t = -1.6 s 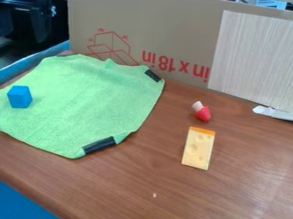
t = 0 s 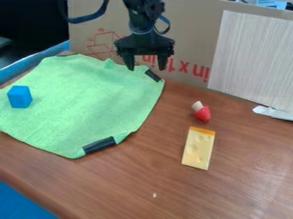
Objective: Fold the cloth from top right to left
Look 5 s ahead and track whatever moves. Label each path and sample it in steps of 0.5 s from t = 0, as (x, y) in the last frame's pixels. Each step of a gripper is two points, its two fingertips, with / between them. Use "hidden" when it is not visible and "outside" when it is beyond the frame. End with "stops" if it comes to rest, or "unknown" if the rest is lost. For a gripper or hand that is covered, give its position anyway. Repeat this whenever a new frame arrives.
green cloth: (79, 102) (79, 102) (79, 102) (79, 102) (79, 102) (78, 102) (77, 102) (75, 102) (67, 102) (55, 102) (49, 102)
black robot gripper: (131, 70)/(162, 69) (140, 72)/(169, 72) (142, 75)/(171, 76) (143, 79)/(171, 81) (149, 81)/(168, 82) (145, 77)/(156, 77) (132, 70)/(140, 69) (116, 60)/(121, 59) (72, 59)/(78, 58) (25, 67)/(31, 66) outside

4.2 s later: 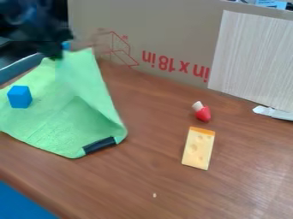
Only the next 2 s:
green cloth: (63, 102) (51, 102) (48, 102) (44, 102) (41, 102)
black robot gripper: (54, 60)/(60, 59) (15, 69)/(21, 68) outside outside outside

